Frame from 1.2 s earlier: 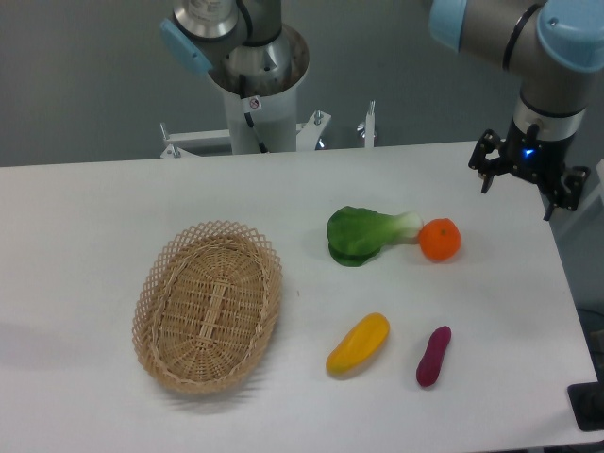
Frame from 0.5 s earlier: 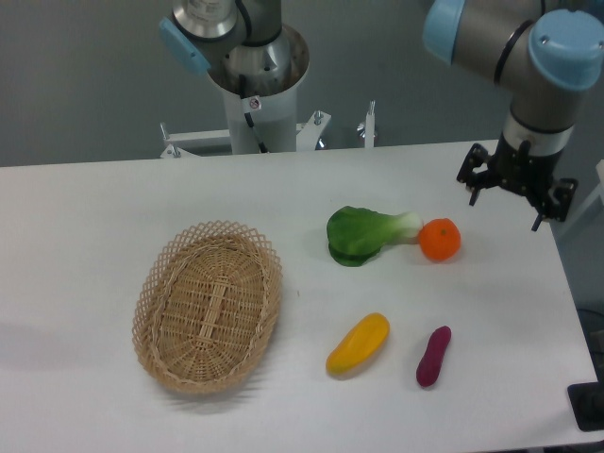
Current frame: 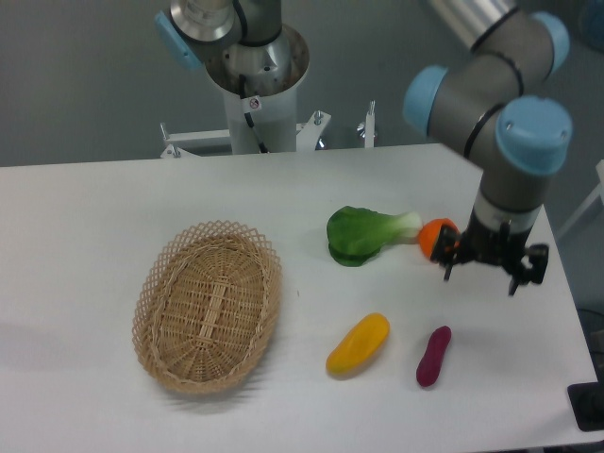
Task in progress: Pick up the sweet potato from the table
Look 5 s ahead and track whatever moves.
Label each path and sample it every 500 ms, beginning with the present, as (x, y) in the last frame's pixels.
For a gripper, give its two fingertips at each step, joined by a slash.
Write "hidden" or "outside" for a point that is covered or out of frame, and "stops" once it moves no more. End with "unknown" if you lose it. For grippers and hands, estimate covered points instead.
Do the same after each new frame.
purple sweet potato: (433, 356) (433, 356) (433, 356) (433, 356) (431, 356) (433, 340) (441, 303) (443, 269) (418, 256) (396, 246) (400, 236)
gripper: (507, 288)/(448, 276) (482, 334)/(427, 321) (460, 358)/(406, 346) (453, 358)/(401, 346) (439, 359)/(416, 353) (440, 357)/(424, 353) (460, 317)/(442, 310) (453, 269)/(434, 262) (419, 265)/(401, 257) (406, 249)/(387, 240) (412, 239)/(393, 230)

